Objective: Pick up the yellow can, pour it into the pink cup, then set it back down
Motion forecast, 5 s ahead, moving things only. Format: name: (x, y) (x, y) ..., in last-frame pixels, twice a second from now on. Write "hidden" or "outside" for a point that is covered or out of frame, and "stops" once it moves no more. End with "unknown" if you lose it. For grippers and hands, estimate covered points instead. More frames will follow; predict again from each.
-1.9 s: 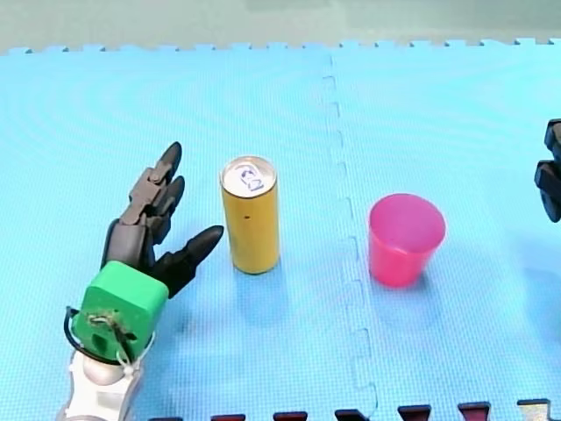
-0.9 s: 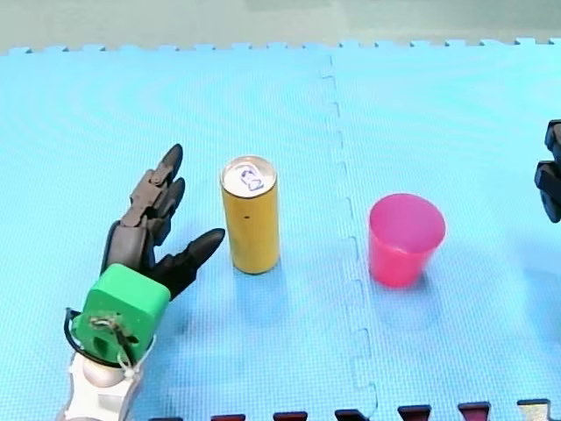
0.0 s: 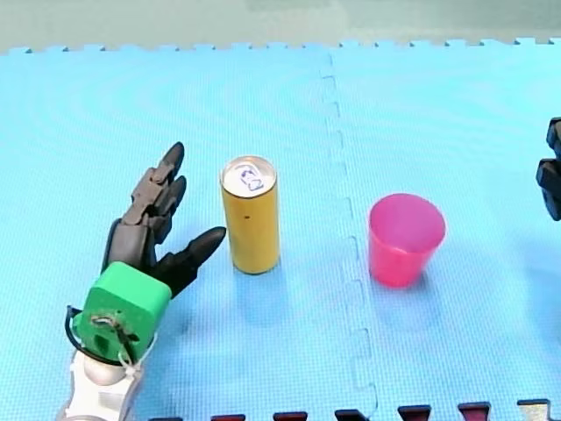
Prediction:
robot's left hand: (202, 199) (203, 198) (202, 198) (207, 206) (210, 206) (214, 205) (208, 210) (211, 216) (227, 217) (244, 210) (256, 209)

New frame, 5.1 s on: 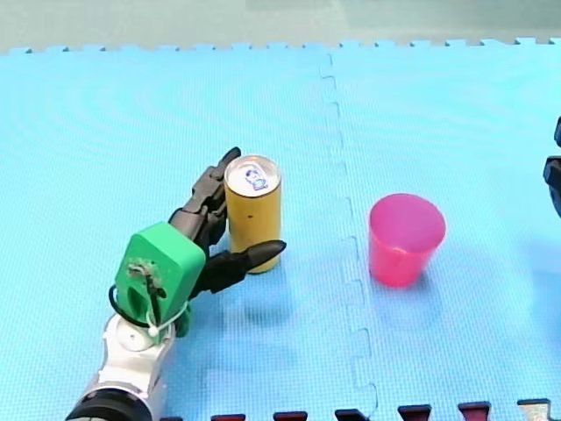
yellow can: (253, 214) (255, 214) (251, 215) (251, 215) (251, 215) (251, 215) (259, 217) (251, 213) (243, 199) (235, 169) (250, 145)
robot's left hand: (257, 209) (260, 211) (256, 204) (250, 201) (253, 197) (263, 201) (280, 211) (271, 206) (263, 202) (253, 177) (266, 137)
robot's right hand: (552, 182) (553, 184) (555, 187) (556, 187) (556, 187) (558, 187) (559, 186) (559, 186) (559, 186) (557, 187) (541, 189)

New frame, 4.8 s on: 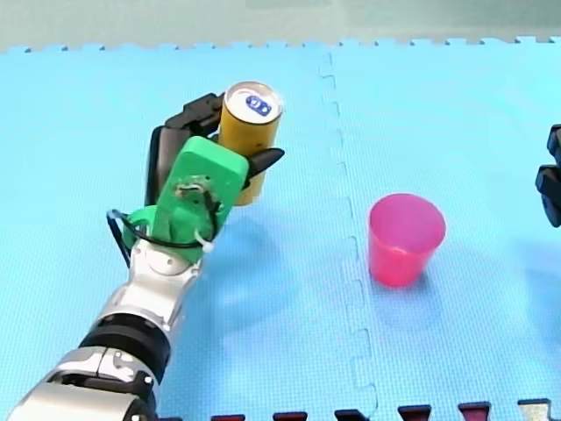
yellow can: (245, 143) (256, 148) (274, 153) (303, 157) (322, 159) (324, 160) (322, 163) (324, 161) (332, 164) (340, 167) (337, 169)
pink cup: (405, 239) (405, 239) (405, 239) (405, 239) (405, 239) (405, 239) (405, 239) (405, 239) (404, 238) (403, 238) (391, 231)
robot's left hand: (263, 139) (270, 140) (290, 151) (329, 160) (342, 162) (333, 172) (334, 176) (334, 172) (357, 164) (355, 183) (339, 188)
robot's right hand: (545, 189) (538, 189) (536, 190) (532, 191) (529, 192) (527, 192) (520, 191) (516, 188) (518, 183) stops

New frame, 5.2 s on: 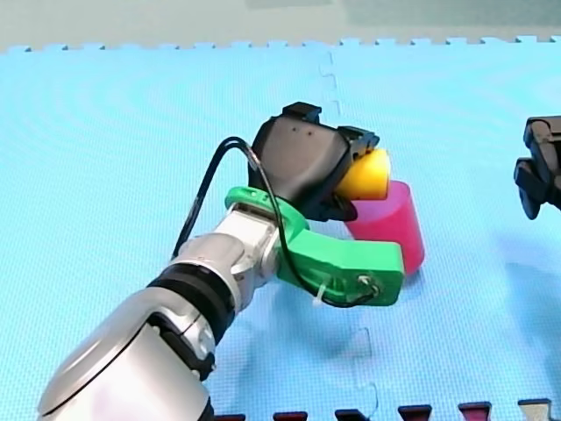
yellow can: (333, 170) (329, 157) (322, 127) (309, 109) (288, 109) (234, 142) (224, 156) (215, 170) (218, 182) (227, 183) (236, 187)
pink cup: (384, 227) (374, 225) (360, 225) stops
robot's left hand: (336, 189) (335, 190) (334, 144) (322, 112) (307, 112) (252, 133) (239, 148) (228, 162) (227, 174) (240, 174) (249, 174)
robot's right hand: (520, 182) (519, 183) (517, 183) (521, 180) (522, 180) (529, 182) (533, 185) (536, 182) (541, 179) (551, 176) (559, 175)

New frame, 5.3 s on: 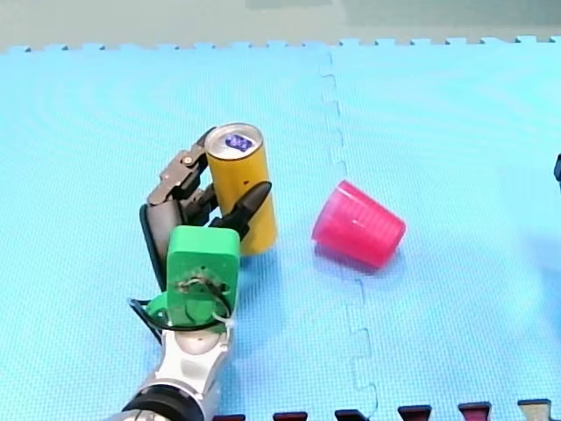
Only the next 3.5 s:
yellow can: (242, 189) (243, 196) (241, 202) (241, 202) (232, 205) stops
robot's left hand: (254, 175) (252, 177) (251, 176) (250, 176) (239, 173) (224, 184) (204, 200) (191, 208)
robot's right hand: outside outside outside outside outside (559, 178) (547, 181) (541, 182)

